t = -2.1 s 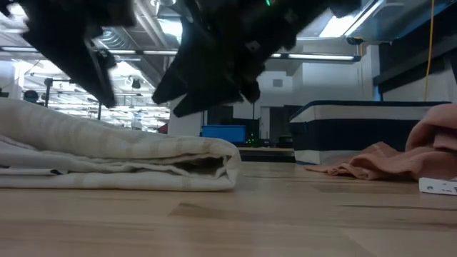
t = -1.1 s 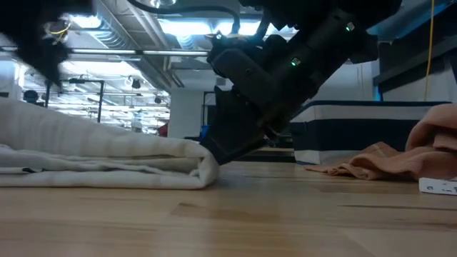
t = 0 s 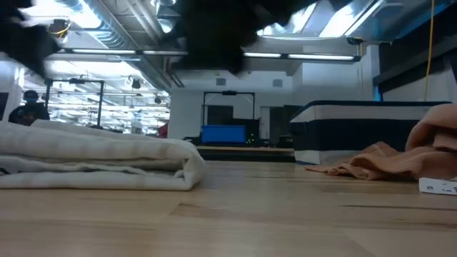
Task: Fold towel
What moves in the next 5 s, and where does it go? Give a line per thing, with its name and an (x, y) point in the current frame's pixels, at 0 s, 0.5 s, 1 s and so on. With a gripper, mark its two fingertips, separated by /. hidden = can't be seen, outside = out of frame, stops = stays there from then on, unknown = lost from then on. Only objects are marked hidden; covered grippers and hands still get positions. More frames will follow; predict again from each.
white folded towel: (77, 158) (77, 158) (80, 165) (80, 164) (80, 163) (80, 163) (81, 163) (81, 163) (79, 164) (82, 162) (92, 158)
robot's left gripper: (40, 83)/(10, 61) (79, 137)/(78, 137) (72, 165)/(76, 164) (75, 165)/(78, 164) (75, 166)/(78, 164) (92, 126)/(90, 120) (115, 90)/(110, 81) (142, 133)/(137, 124) (137, 179)/(129, 166) (134, 177)/(126, 164) (132, 163)/(130, 161)
robot's right gripper: (155, 46)/(168, 68) outside/(34, 81) outside outside outside outside/(22, 57) (205, 86)/(211, 82) (217, 100)/(226, 116) (192, 158)/(204, 167) (185, 160)/(197, 168) (195, 158)/(205, 165)

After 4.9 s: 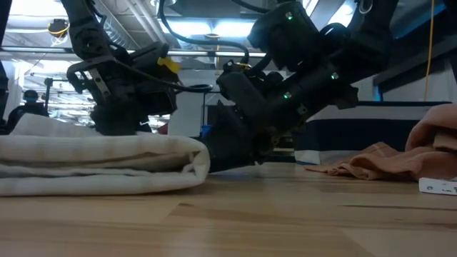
white folded towel: (86, 161) (119, 146) (122, 136) (125, 126) (128, 116) (128, 107) (121, 110) (115, 117) (106, 134) (104, 139) (104, 139)
robot's left gripper: (127, 164)/(125, 162) (153, 128)/(153, 127) (161, 109)/(162, 108) (154, 91)/(155, 90) (137, 89)/(139, 88) (145, 64)/(146, 63) (128, 89)/(129, 88) (125, 96)/(127, 94) (124, 92)/(131, 88) (132, 77)/(137, 72) (168, 45)/(167, 34)
robot's right gripper: (187, 160)/(198, 168) (247, 136)/(254, 137) (257, 138)/(266, 140) (257, 143)/(266, 144) (252, 138)/(261, 142) (252, 138)/(261, 142) (253, 138)/(261, 143) (253, 138)/(261, 144) (247, 132)/(255, 139) (242, 126)/(250, 134) (238, 121)/(245, 128)

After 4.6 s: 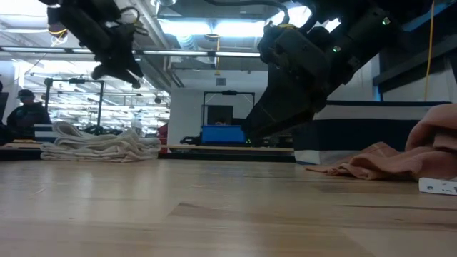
orange checked towel: (425, 152) (425, 152) (425, 152) (425, 152) (425, 152) (424, 152) (412, 152) (361, 154) (316, 156) (310, 156) (310, 156)
robot's left gripper: (136, 81)/(141, 75) (172, 36)/(170, 25) (170, 45)/(167, 37) (159, 51)/(151, 40) (154, 61)/(146, 50) (155, 61)/(148, 50) (157, 61)/(151, 51) (157, 61)/(151, 52) (157, 67)/(151, 58) (161, 76)/(155, 68) (162, 75)/(156, 67)
robot's right gripper: (241, 124)/(248, 132) (238, 120)/(244, 127) (234, 115)/(240, 123) (225, 65)/(231, 77) (376, 98)/(364, 105) (369, 159)/(364, 153) (330, 160)/(330, 160) (214, 123)/(215, 124) (156, 112)/(162, 114) (204, 64)/(214, 72) (261, 52)/(266, 65)

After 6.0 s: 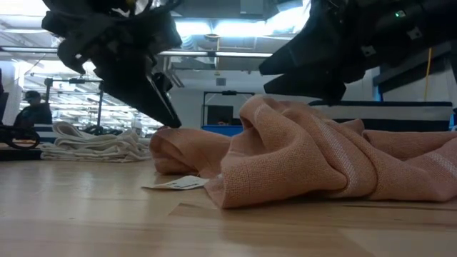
orange checked towel: (310, 156) (310, 156) (284, 148) (224, 123) (189, 105) (179, 107) (177, 107) (180, 106) (187, 93) (200, 52) (202, 74)
robot's left gripper: (177, 123)/(170, 120) (167, 141)/(158, 141) (201, 109)/(201, 109) (193, 39)/(193, 39) outside outside outside outside outside outside outside
robot's right gripper: (257, 65)/(263, 84) (257, 64)/(262, 83) (256, 61)/(261, 80) (236, 19)/(239, 28) (224, 23)/(225, 31) (303, 76)/(293, 83) (211, 47)/(214, 73) (172, 110)/(180, 116) (224, 45)/(225, 45) outside outside

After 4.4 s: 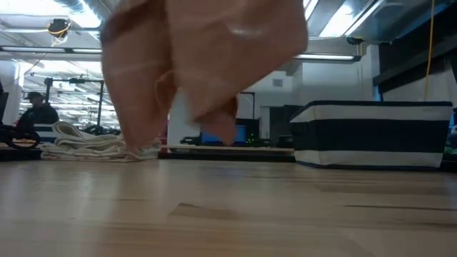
orange checked towel: (199, 47) (201, 71) (190, 81) (153, 88) (129, 89) (125, 106) (139, 122) (157, 136) (159, 136) (157, 136) (186, 144)
robot's left gripper: outside outside outside outside outside (85, 28)/(83, 27) outside (215, 44)/outside (176, 127)/(174, 127) (150, 177)/(154, 181) (115, 179)/(123, 183)
robot's right gripper: outside outside outside (269, 24)/(270, 24) (247, 24)/(247, 24) (267, 39)/(271, 38) outside/(324, 10) (316, 23)/(312, 39) (282, 134)/(286, 129) (312, 186)/(313, 179) (442, 217)/(417, 211)

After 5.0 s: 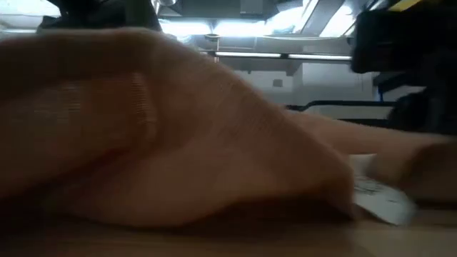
orange checked towel: (186, 144) (211, 181) (216, 184) (229, 189) (232, 191) (231, 191) (228, 192) (228, 191) (228, 191) (227, 194) (226, 195)
robot's left gripper: (115, 179)/(123, 183) (200, 106)/(204, 101) (199, 177)/(203, 179) (165, 173)/(172, 178) (193, 129)/(199, 129) (141, 177)/(145, 178) (118, 178)/(122, 175) (118, 166)/(120, 161) (195, 123)/(199, 120) (164, 177)/(170, 179) (141, 135)/(142, 133)
robot's right gripper: (442, 217)/(417, 211) (318, 81)/(321, 89) (332, 173)/(336, 167) (441, 198)/(424, 191) (355, 138)/(357, 136) (304, 155)/(312, 148) (255, 164)/(266, 161) (259, 90)/(263, 102) (328, 139)/(323, 145) (331, 178)/(325, 180) (306, 139)/(312, 144)

